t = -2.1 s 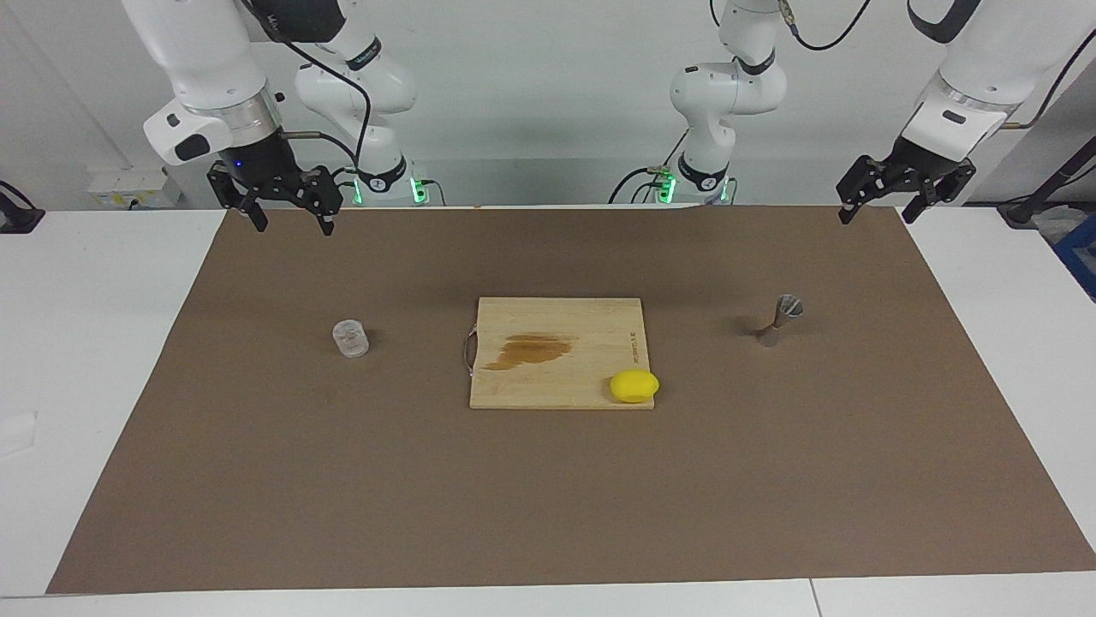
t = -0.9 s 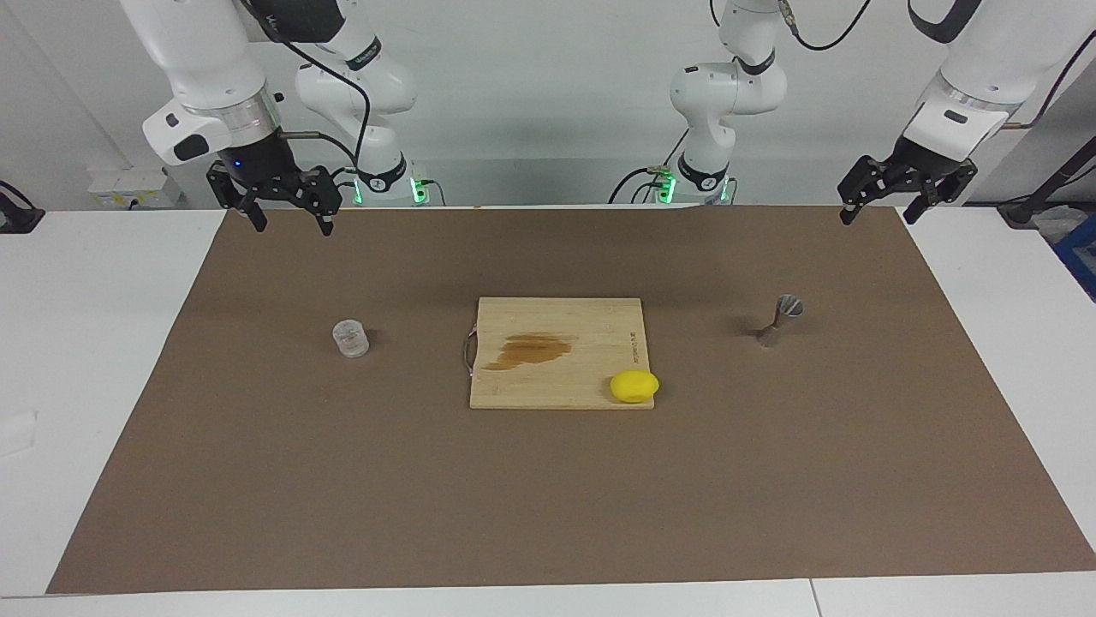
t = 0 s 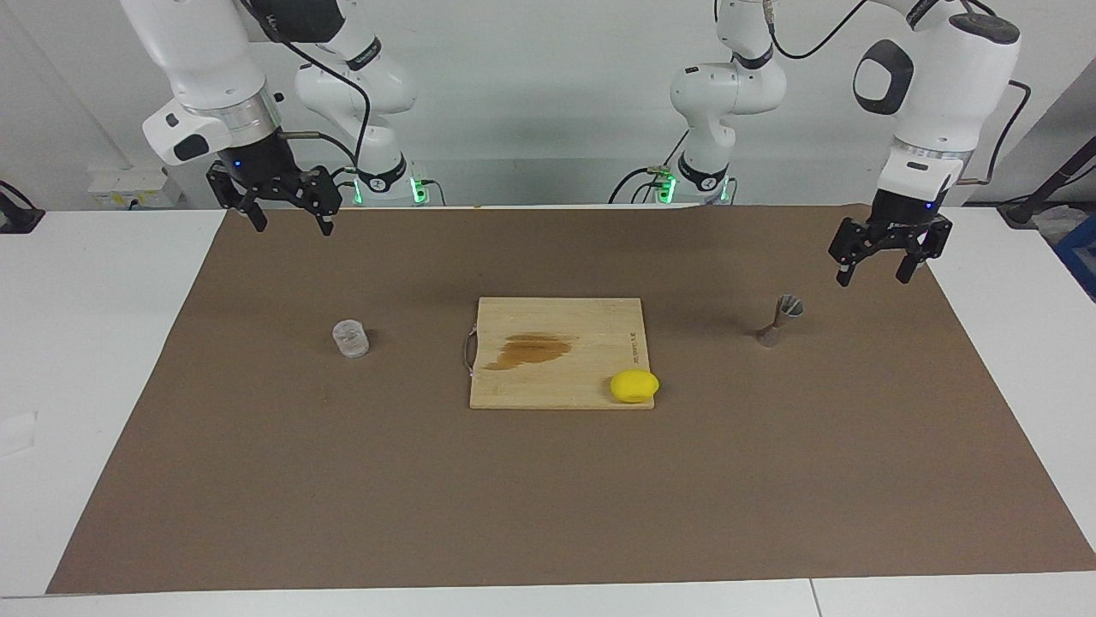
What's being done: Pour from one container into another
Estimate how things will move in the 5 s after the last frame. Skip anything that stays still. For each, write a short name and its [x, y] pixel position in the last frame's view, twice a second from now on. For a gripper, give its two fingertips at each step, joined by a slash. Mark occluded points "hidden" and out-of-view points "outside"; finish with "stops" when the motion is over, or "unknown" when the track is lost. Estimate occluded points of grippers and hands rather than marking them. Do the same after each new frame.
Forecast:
robot's left gripper: [847, 282]/[902, 279] [811, 282]/[866, 281] [794, 278]/[848, 280] [778, 284]/[825, 306] [792, 285]/[832, 325] [801, 288]/[830, 333] [780, 289]/[800, 333] [776, 278]/[792, 321] [771, 282]/[790, 323] [784, 279]/[805, 318] [780, 281]/[800, 319]

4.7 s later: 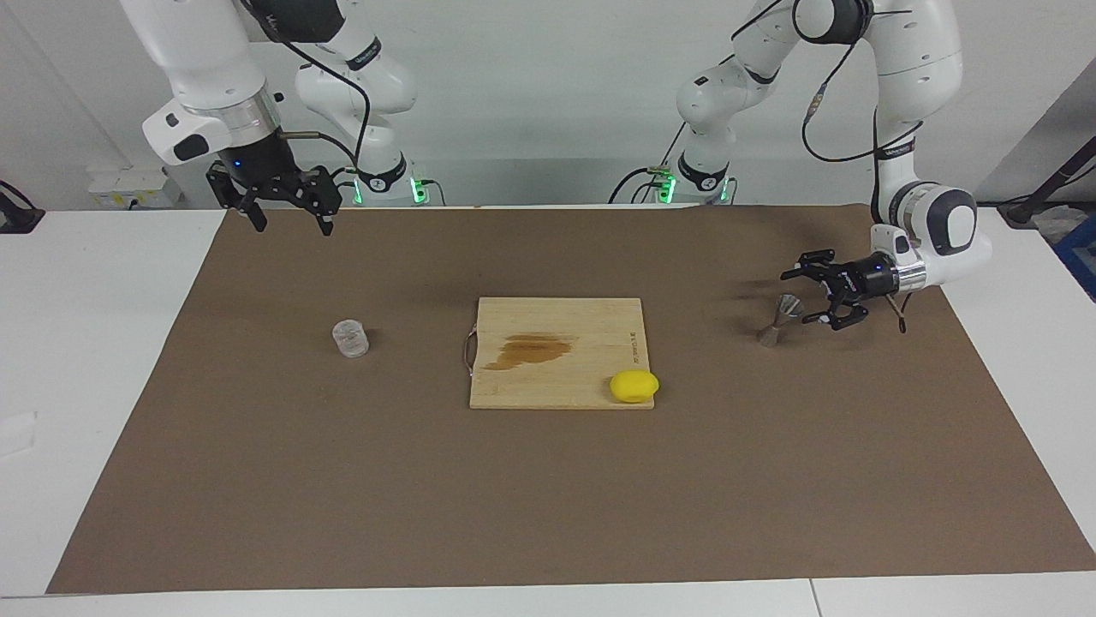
metal jigger: [781, 320] [781, 320] [778, 319] [776, 319] [719, 314] [631, 314] [571, 316] [555, 320] stops
robot's left gripper: [783, 279]/[804, 319] [775, 283]/[794, 319] [775, 292]/[785, 312] [776, 289]/[786, 311] [730, 289]/[736, 313] [631, 293]/[634, 318] [569, 291]/[574, 317] [545, 294]/[551, 319] [545, 299]/[552, 323] [545, 294]/[555, 328] [559, 293]/[573, 337]
robot's right gripper: [265, 227]/[326, 231] [265, 227]/[326, 231] [265, 227]/[326, 231] [265, 227]/[326, 231] [264, 227]/[325, 231] [253, 230]/[313, 235] [253, 228]/[308, 238] [258, 236]/[296, 257] [291, 263]/[309, 292] [319, 306]/[322, 344] [324, 312]/[318, 354]

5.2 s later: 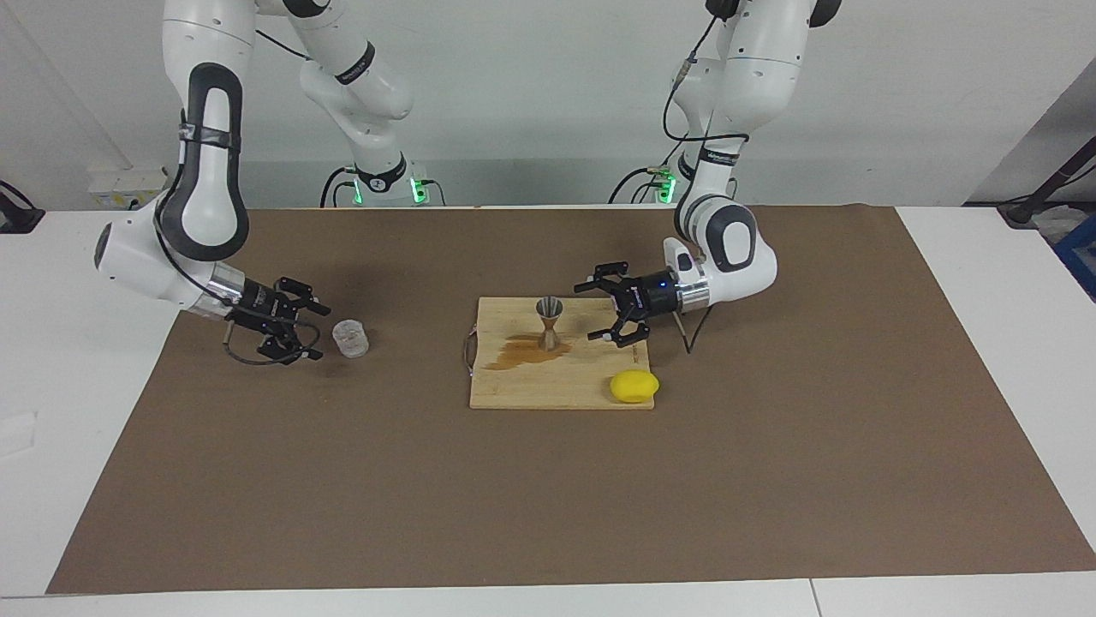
small clear glass: [349, 338] [349, 338] [351, 338] [367, 330] [414, 318] [466, 310] [498, 308] [522, 298] stops
robot's left gripper: [576, 293]/[589, 337] [647, 288]/[660, 329] [751, 259]/[764, 301] [827, 219]/[847, 267] [839, 189]/[884, 229] [846, 210]/[904, 229] [854, 213]/[913, 228] [841, 222]/[901, 234] [838, 244]/[897, 253] stops
robot's right gripper: [328, 315]/[321, 355] [346, 321]/[340, 360] [356, 329]/[352, 354] [359, 326]/[354, 346] [422, 316]/[419, 338] [465, 309]/[463, 332] [492, 308]/[492, 330] [511, 299]/[514, 320] [511, 296]/[519, 315] stops

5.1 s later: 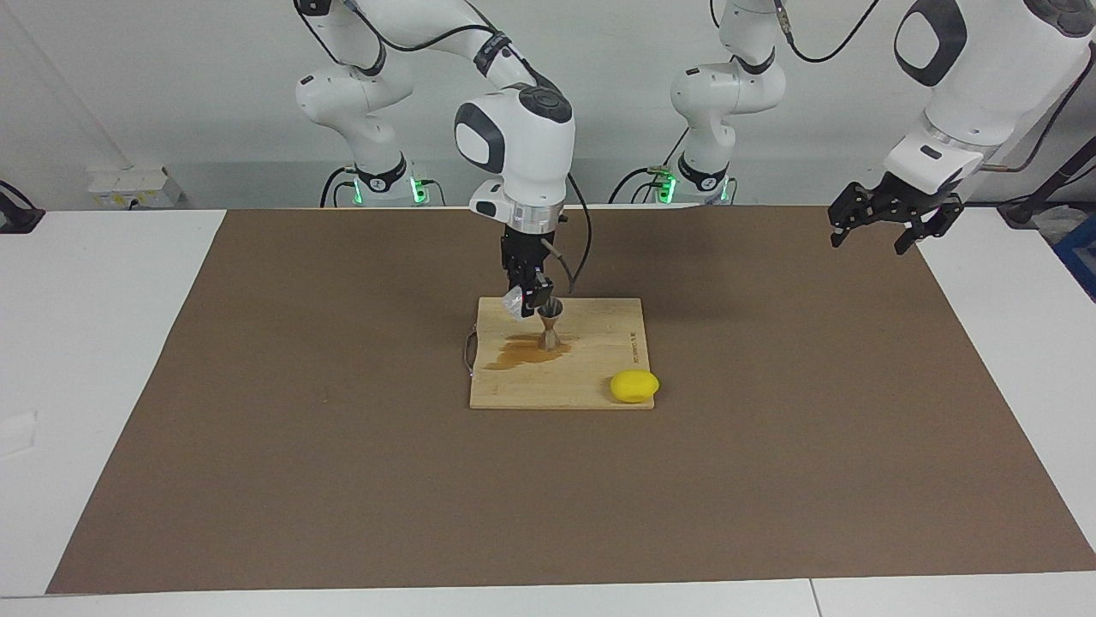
small clear glass: [521, 300] [524, 298] [521, 307] [516, 311] [485, 321] [417, 339] [370, 350] [358, 353] stops
robot's right gripper: [514, 296]/[525, 314] [520, 294]/[530, 312] [519, 301]/[526, 321] [515, 305]/[519, 327] [478, 319]/[481, 342] [408, 338]/[408, 361] [370, 347]/[369, 369] [362, 339]/[360, 373] [350, 326]/[348, 363] [323, 310]/[341, 340] [259, 264]/[308, 279]

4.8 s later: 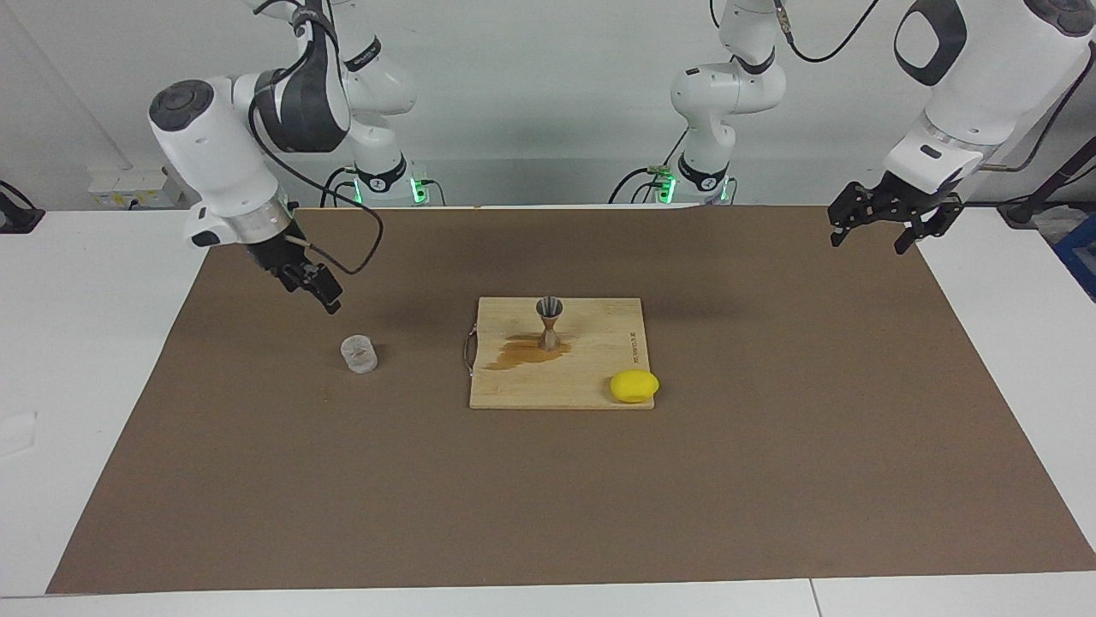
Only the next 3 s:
robot's left gripper: [838, 242]/[897, 248] [820, 208]/[874, 215] [808, 178]/[860, 186] stops
robot's right gripper: [292, 286]/[332, 304] [223, 251]/[282, 263] [218, 250]/[278, 261] [225, 249]/[286, 259] [251, 235]/[315, 239] [280, 227]/[343, 229] [279, 226]/[343, 228]

